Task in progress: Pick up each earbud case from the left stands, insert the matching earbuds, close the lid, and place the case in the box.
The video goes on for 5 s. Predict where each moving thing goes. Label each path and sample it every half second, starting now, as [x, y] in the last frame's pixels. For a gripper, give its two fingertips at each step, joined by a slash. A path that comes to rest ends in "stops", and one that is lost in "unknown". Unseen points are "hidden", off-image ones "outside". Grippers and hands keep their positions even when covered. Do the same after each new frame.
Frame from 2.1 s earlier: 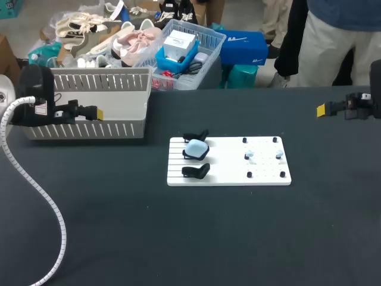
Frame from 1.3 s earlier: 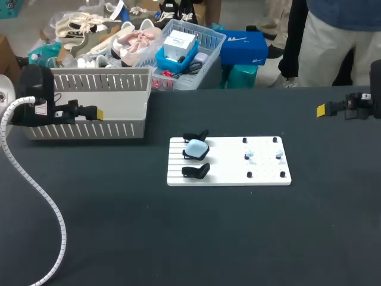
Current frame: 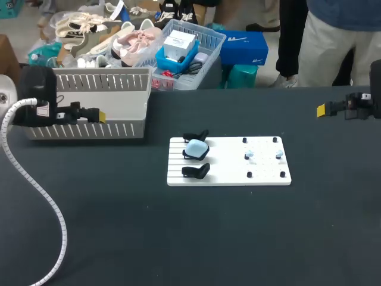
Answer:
robot's left gripper: [78, 121]/[105, 119] [94, 103]/[117, 113] [110, 95]/[120, 117] [132, 102]/[134, 126] [153, 114]/[151, 139] [167, 122]/[168, 140] [175, 132]/[175, 151] [181, 137]/[183, 159] [186, 138]/[188, 157] [188, 140]/[189, 156] [189, 144]/[190, 156]

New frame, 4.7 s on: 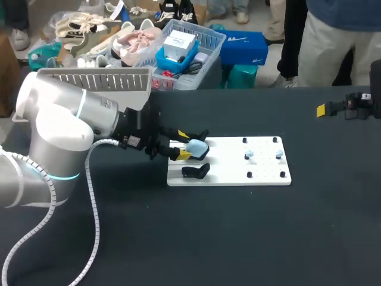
light blue earbud case: [196, 148] [196, 148] [196, 148] [196, 148] [196, 148] [196, 145] [190, 132] [194, 138] [204, 144] [215, 145] [218, 146]
robot's left gripper: [188, 142]/[189, 156] [190, 145]/[191, 157] [193, 145]/[194, 157] [194, 147]/[195, 156] [194, 147]/[195, 154] [194, 144]/[194, 150] [189, 131]/[189, 138] [193, 137]/[193, 145] [205, 142]/[205, 151] [215, 143]/[215, 152] [217, 144]/[218, 153]

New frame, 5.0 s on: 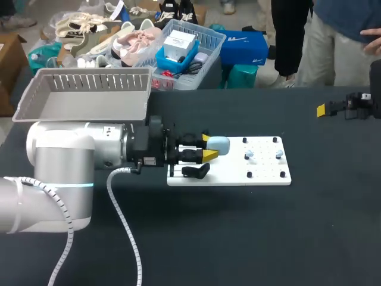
light blue earbud case: [218, 146] [217, 145] [227, 150] [226, 151] stops
robot's left gripper: [217, 144]/[218, 153] [217, 144]/[218, 153] [228, 148]/[229, 157] [225, 150]/[226, 158] stops
robot's right gripper: [320, 113]/[345, 116] [320, 113]/[345, 116] [317, 123]/[342, 121] [292, 151]/[315, 138] [263, 164]/[287, 153] [249, 165]/[275, 157] [241, 168]/[268, 161] [232, 166]/[258, 159] [230, 163]/[256, 157] [231, 161]/[256, 156] [232, 160]/[258, 155]

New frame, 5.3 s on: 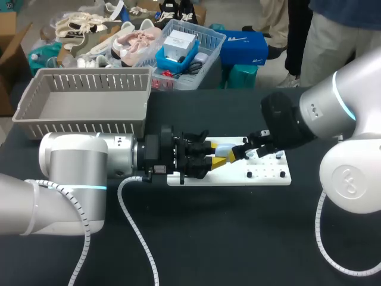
robot's right gripper: [232, 159]/[258, 154] [231, 150]/[257, 144] [260, 145]/[286, 135] [280, 161]/[307, 145] [275, 162]/[294, 151] [275, 159]/[289, 152] [276, 160]/[289, 152] [276, 159]/[288, 153] [280, 158]/[285, 155] [280, 158]/[285, 156] [284, 145]/[289, 143]

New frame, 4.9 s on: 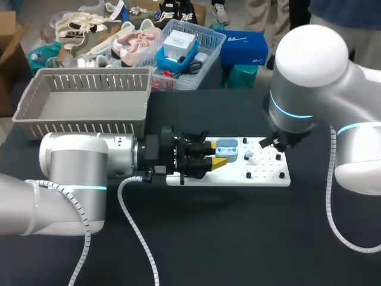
light blue earbud: hidden hidden hidden hidden [254, 139] [249, 143] [246, 146] [245, 142] [235, 142] [238, 141] [233, 142]
robot's right gripper: [284, 147]/[289, 145] [270, 138]/[275, 135] [252, 148]/[258, 145] [246, 149]/[252, 146] [250, 145]/[257, 143] [243, 150]/[250, 148] [243, 150]/[250, 148] [242, 147]/[249, 146] [235, 147]/[242, 146] [238, 146]/[245, 146] [232, 146]/[239, 146]

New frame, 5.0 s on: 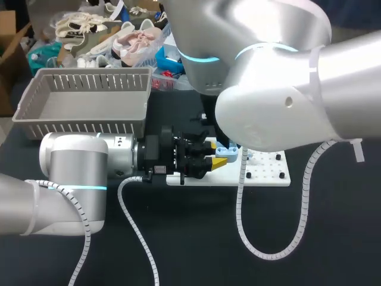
light blue earbud: [233, 142] [233, 145] [234, 144] [233, 144] [233, 145] [232, 147] [231, 149] stops
robot's right gripper: [232, 146]/[239, 146] [233, 149]/[240, 149] [233, 149]/[240, 149] [232, 147]/[239, 147] [234, 148]/[240, 148] [233, 148]/[239, 148] [232, 151]/[239, 152] [231, 153]/[240, 153] [225, 146]/[240, 147] [241, 134]/[258, 138] [261, 142]/[277, 148]

